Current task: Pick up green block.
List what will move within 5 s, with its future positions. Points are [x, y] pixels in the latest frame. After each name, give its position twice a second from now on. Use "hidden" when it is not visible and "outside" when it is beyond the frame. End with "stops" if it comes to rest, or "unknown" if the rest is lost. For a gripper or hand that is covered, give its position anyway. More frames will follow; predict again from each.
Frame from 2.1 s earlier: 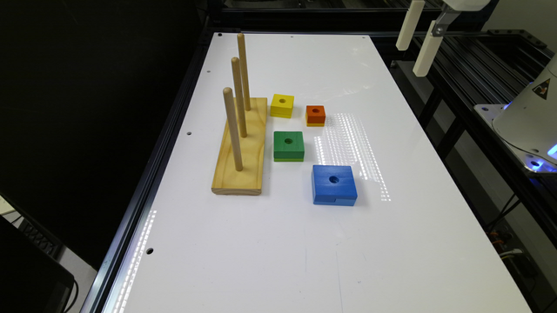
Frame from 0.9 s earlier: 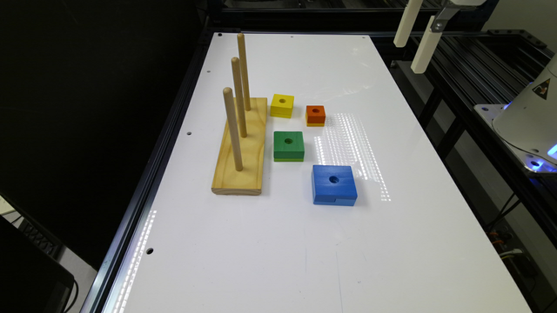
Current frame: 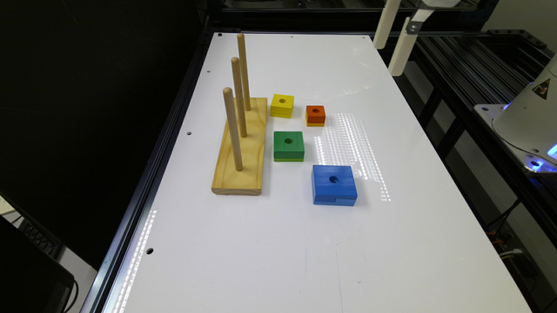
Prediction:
gripper: [385, 56] [368, 62] [364, 62] [354, 64] [352, 64] [351, 65] [328, 70] [315, 73] [315, 74] [314, 73] [310, 84]

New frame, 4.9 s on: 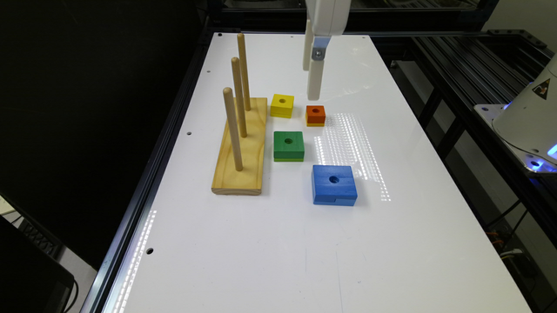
gripper: [312, 78] [307, 91] [305, 101] [304, 108] [302, 112] [299, 112] [295, 122] [296, 123] [296, 124] [295, 136] [292, 135]

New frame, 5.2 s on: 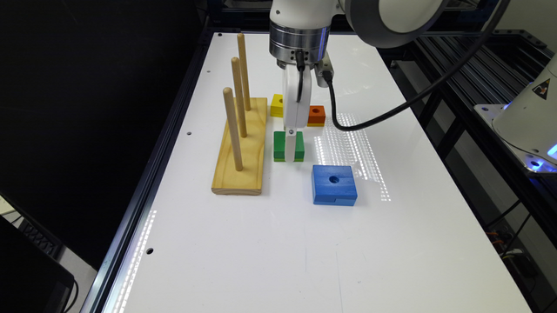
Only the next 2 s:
green block: [289, 146] [289, 145] [289, 145] [289, 136] [289, 126]
gripper: [292, 135] [291, 141] [290, 141] [290, 133] [290, 123]

